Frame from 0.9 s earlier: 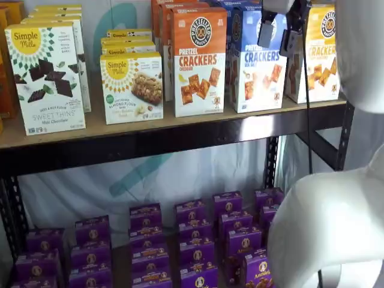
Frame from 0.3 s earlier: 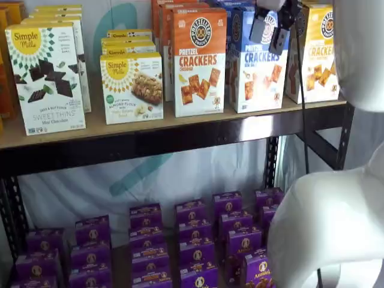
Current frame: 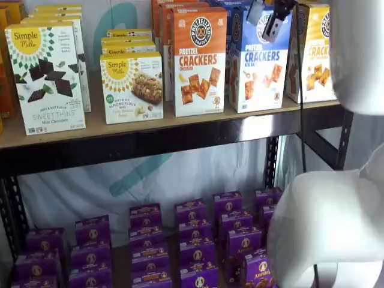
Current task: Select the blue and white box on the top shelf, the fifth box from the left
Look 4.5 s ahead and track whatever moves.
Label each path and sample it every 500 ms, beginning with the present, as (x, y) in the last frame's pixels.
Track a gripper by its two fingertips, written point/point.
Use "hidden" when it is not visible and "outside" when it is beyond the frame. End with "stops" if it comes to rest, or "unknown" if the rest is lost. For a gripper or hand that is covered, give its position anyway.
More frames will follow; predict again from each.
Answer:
robot gripper: (251, 23)/(268, 41) (248, 0)/(262, 16) (248, 0)/(259, 17) (250, 6)/(259, 23) (253, 11)/(261, 29) (255, 16)/(264, 34) (257, 19)/(265, 37) (258, 23)/(264, 38) (258, 24)/(264, 39) (262, 23)/(268, 36)

